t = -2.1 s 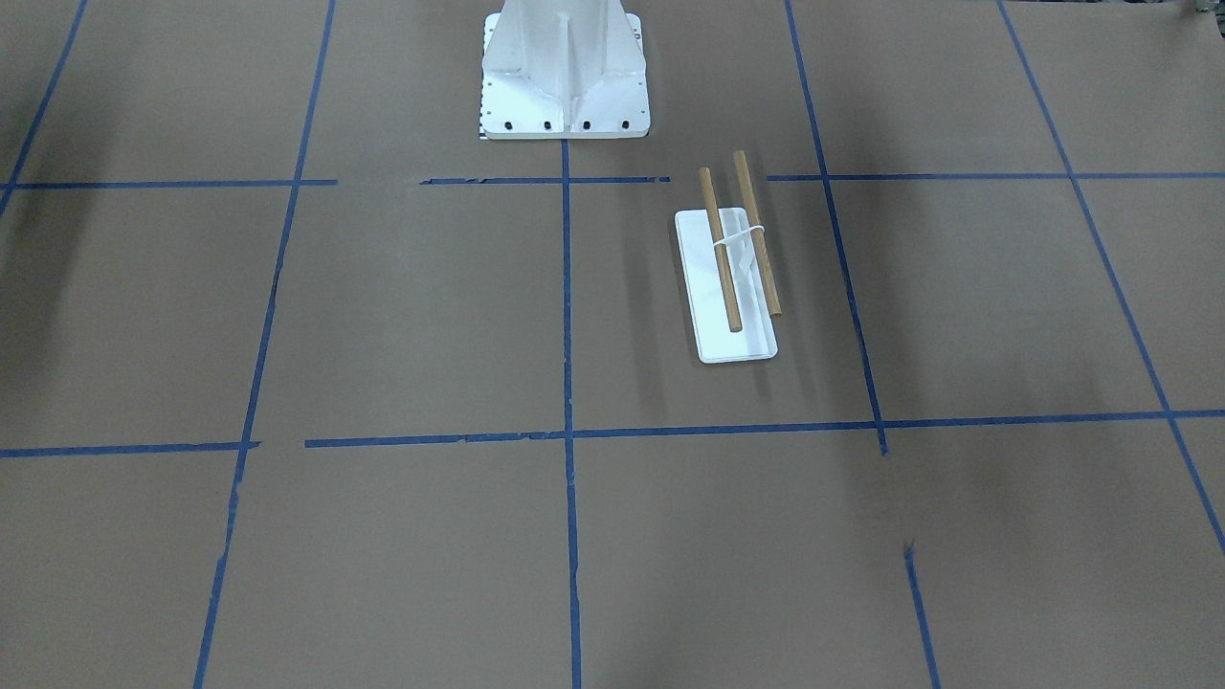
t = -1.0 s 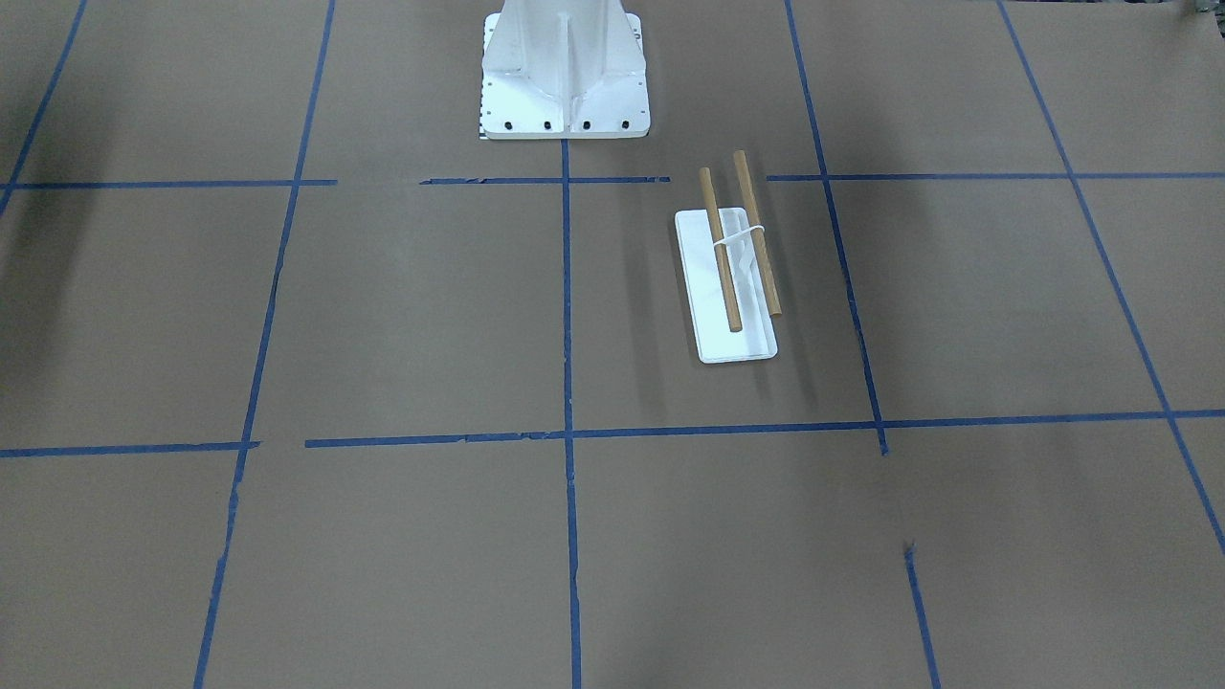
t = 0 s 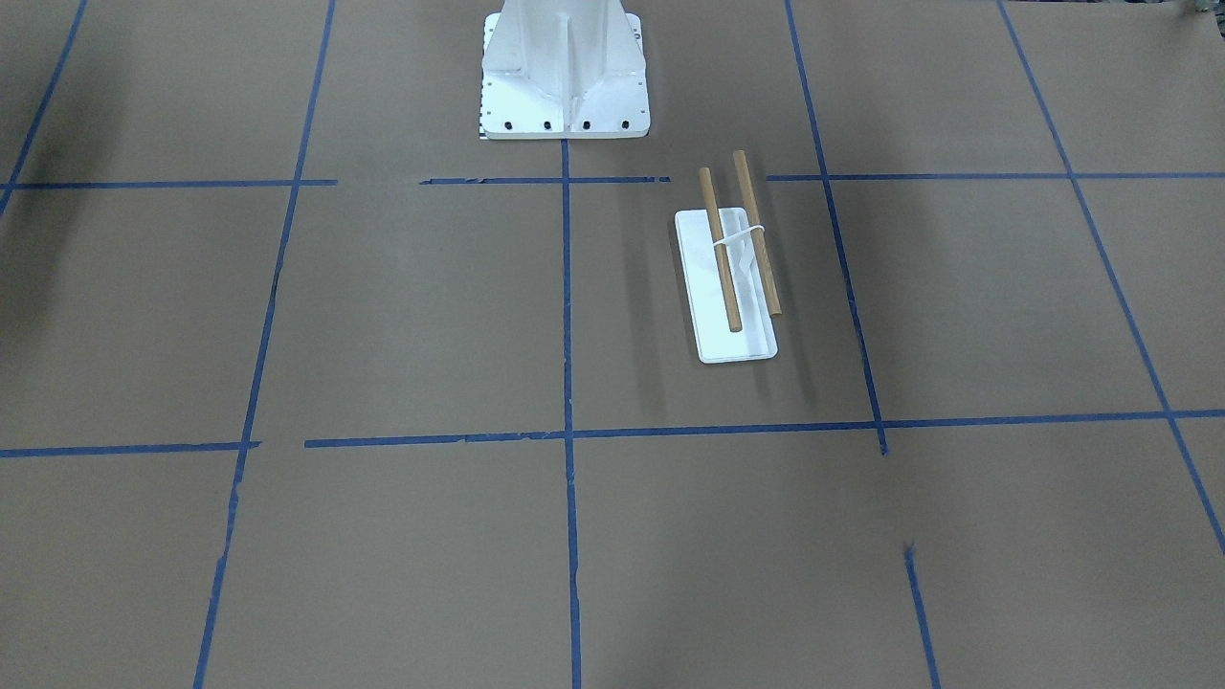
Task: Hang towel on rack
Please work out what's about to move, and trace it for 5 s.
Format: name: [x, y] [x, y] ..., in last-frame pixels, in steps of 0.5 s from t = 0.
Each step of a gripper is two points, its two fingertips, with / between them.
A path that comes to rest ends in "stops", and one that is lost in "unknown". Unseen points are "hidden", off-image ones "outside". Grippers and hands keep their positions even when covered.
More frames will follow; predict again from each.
purple towel: hidden hidden hidden hidden hidden hidden hidden hidden [153, 308] [216, 301] [342, 286]
robot's left gripper: outside outside outside outside outside outside outside outside [1149, 272]/[1071, 222] [931, 247]/[872, 207] [698, 244]/[654, 228]
robot's right gripper: outside outside outside outside outside outside outside outside [23, 265]/[20, 268] [191, 257]/[187, 260] [341, 229]/[338, 233]

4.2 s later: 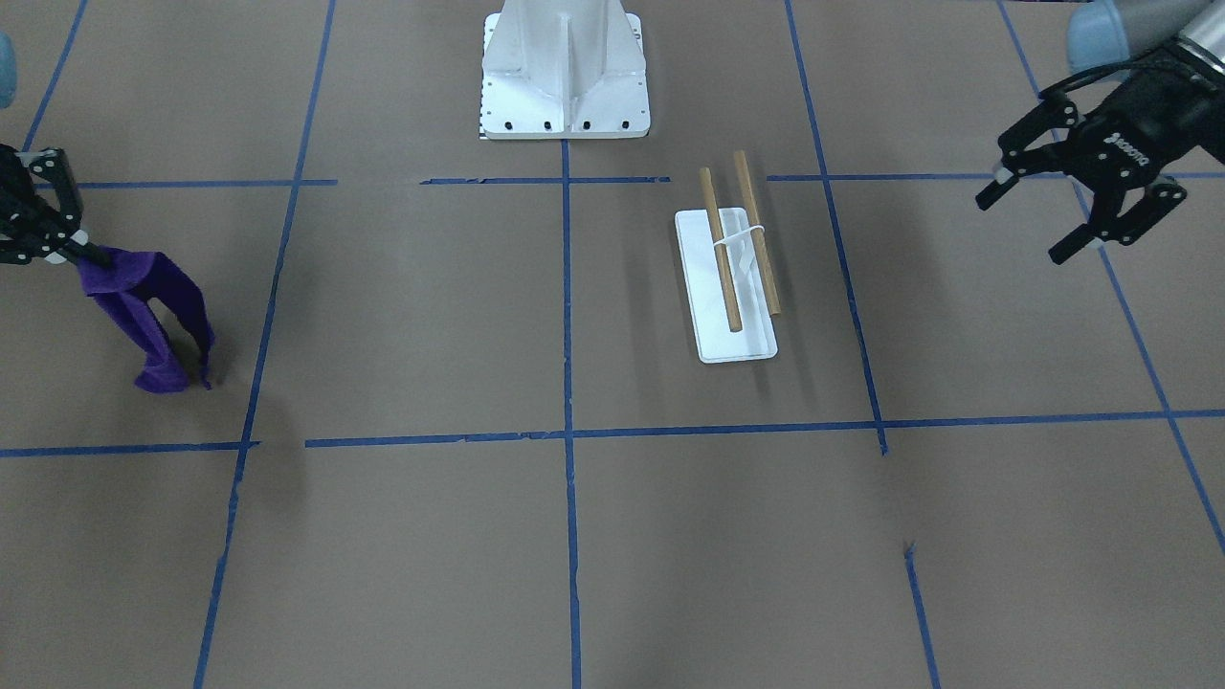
purple towel: [153, 308] [279, 293] [404, 278] [486, 264] [513, 253] [512, 255] [515, 260] [527, 270] [540, 281] [563, 285] [625, 266]
robot's left gripper: [1049, 260]/[980, 210] [792, 240]/[745, 216] [653, 243]/[613, 233] [597, 243]/[559, 238] [585, 234]/[547, 229] [588, 234]/[551, 229] [584, 231]/[549, 227] [563, 225]/[562, 225] [566, 226]/[565, 226] [600, 222]/[599, 222] [693, 217]/[692, 217]
robot's right gripper: [110, 266]/[106, 269] [268, 245]/[265, 248] [402, 214]/[399, 218] [480, 189]/[478, 192] [501, 179]/[499, 182] [500, 183]/[497, 186] [495, 189]/[493, 192] [494, 191]/[491, 194] [495, 189]/[486, 201] [468, 207]/[420, 254] [349, 262]/[277, 304]

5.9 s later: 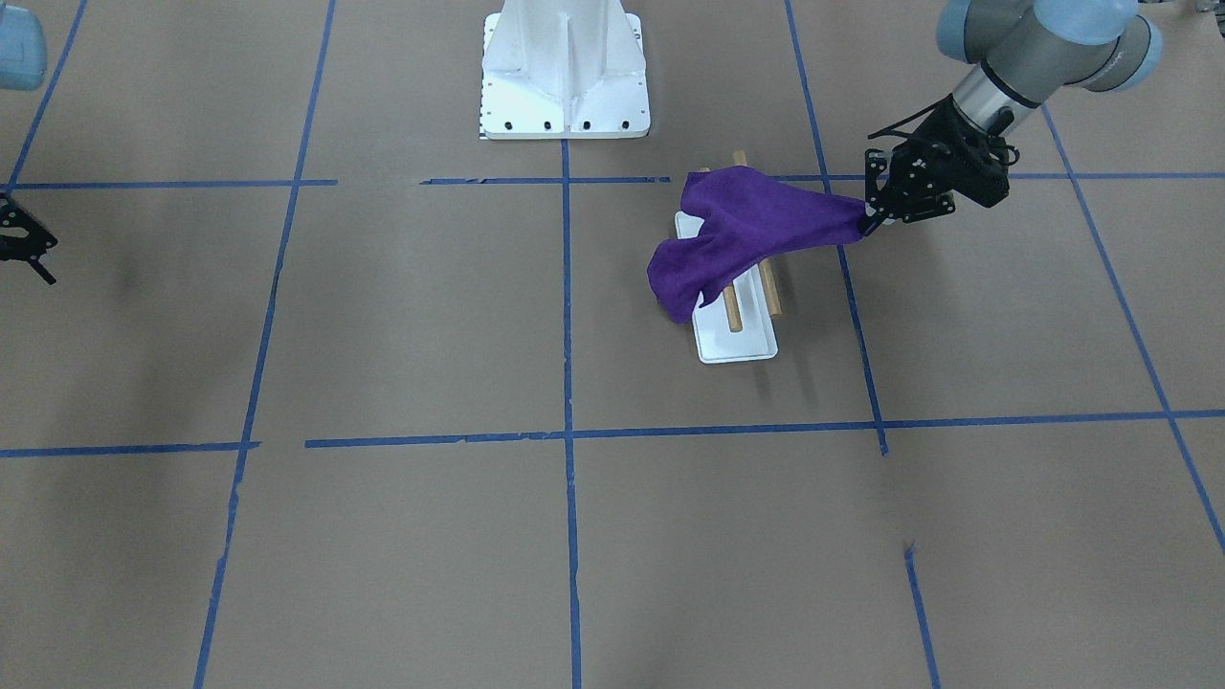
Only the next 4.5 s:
purple towel: [743, 232] [719, 237] stops
robot's left gripper: [862, 231]/[860, 231] [911, 257]/[879, 240] [1095, 295]/[1025, 268] outside/[1182, 265] outside outside stops
robot's right gripper: [50, 281]/outside outside outside outside stops

